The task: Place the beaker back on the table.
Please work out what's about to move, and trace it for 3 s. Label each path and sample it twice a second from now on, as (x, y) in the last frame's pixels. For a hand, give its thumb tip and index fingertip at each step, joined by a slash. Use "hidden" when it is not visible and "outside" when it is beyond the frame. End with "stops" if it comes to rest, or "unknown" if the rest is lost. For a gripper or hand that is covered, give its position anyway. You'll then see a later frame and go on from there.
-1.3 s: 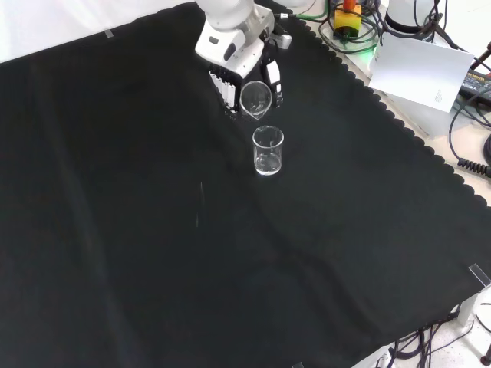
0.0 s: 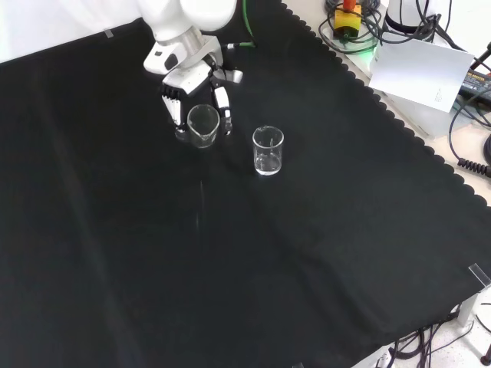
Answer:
clear glass beaker: (203, 126) (201, 144) (197, 154) (193, 159) stops
white five-fingered robot hand: (228, 131)/(183, 138) (225, 148)/(182, 156) (221, 158)/(178, 165) (217, 161)/(174, 168) (211, 160)/(167, 168) (214, 146)/(166, 153) (216, 137)/(165, 143)

